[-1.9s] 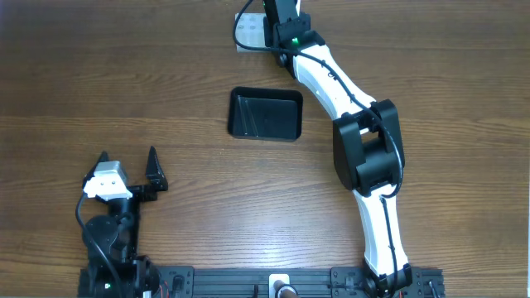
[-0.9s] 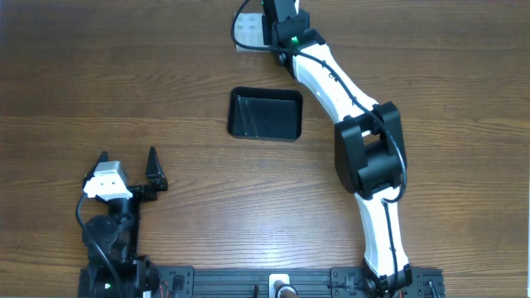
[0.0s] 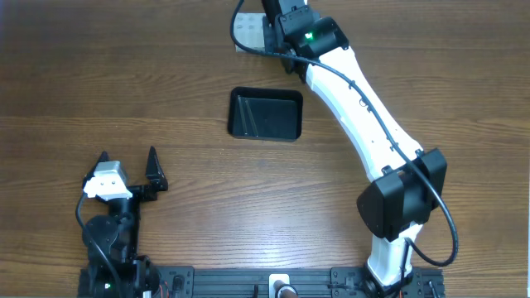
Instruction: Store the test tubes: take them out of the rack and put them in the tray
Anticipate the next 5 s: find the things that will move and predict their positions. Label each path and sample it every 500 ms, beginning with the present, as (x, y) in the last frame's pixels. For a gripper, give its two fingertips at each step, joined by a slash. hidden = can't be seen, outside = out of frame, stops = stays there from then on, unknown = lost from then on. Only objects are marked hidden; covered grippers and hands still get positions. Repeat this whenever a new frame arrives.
clear test tube: hidden (289, 101) (281, 118) (283, 117) (283, 119) (281, 120) (277, 120) (277, 117) (286, 117) (294, 118) (294, 118)
right gripper: (282, 40)/(288, 38) (286, 93)/(292, 93) (278, 106)/(285, 107) (280, 105)/(287, 105) (279, 106)/(286, 107) (277, 106)/(284, 107) (274, 107)/(281, 109) (263, 74)/(279, 81) (266, 38)/(285, 45) (271, 10)/(290, 16) (268, 12)/(288, 13)

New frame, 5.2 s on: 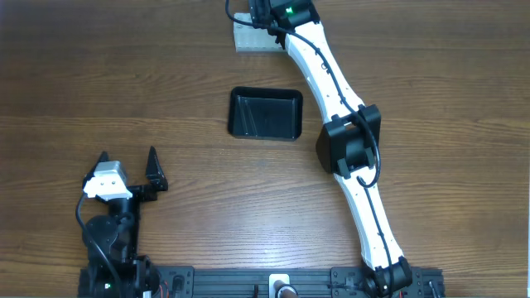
right gripper: (267, 13)/(287, 12) (267, 14)/(287, 11) (267, 15)/(287, 11) (264, 16)/(283, 11) (263, 16)/(282, 12) (266, 12)/(286, 8) (273, 11)/(293, 7) (276, 12)/(295, 8) (278, 14)/(291, 11) (282, 13)/(288, 11) (282, 12)/(288, 10)

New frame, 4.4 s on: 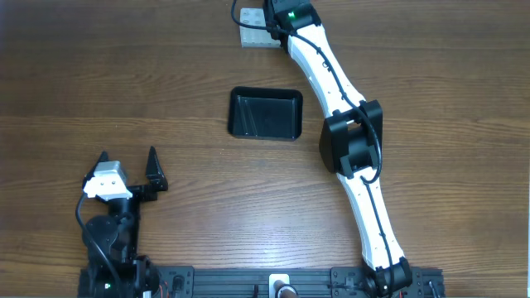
clear test tube: hidden hidden hidden hidden hidden (277, 101) (277, 107) (277, 112) (277, 117) stops
right gripper: (282, 13)/(288, 12) (282, 12)/(288, 10) (282, 10)/(288, 9) (279, 30)/(286, 28) (275, 62)/(282, 61) (273, 85)/(280, 84) (273, 91)/(280, 91) (272, 97)/(279, 96) (272, 102)/(279, 101) (267, 104)/(282, 100) (257, 88)/(285, 88)

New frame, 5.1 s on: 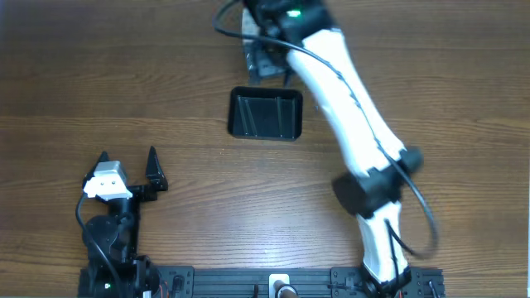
right gripper: (254, 82)/(286, 84) (304, 91)/(344, 104) (346, 105)/(406, 104) (355, 89)/(418, 86) (364, 105)/(422, 106) (374, 128)/(427, 133) (379, 143)/(430, 150) (382, 149)/(434, 157) (372, 149)/(424, 152) (361, 151)/(412, 149) (361, 151)/(412, 149)

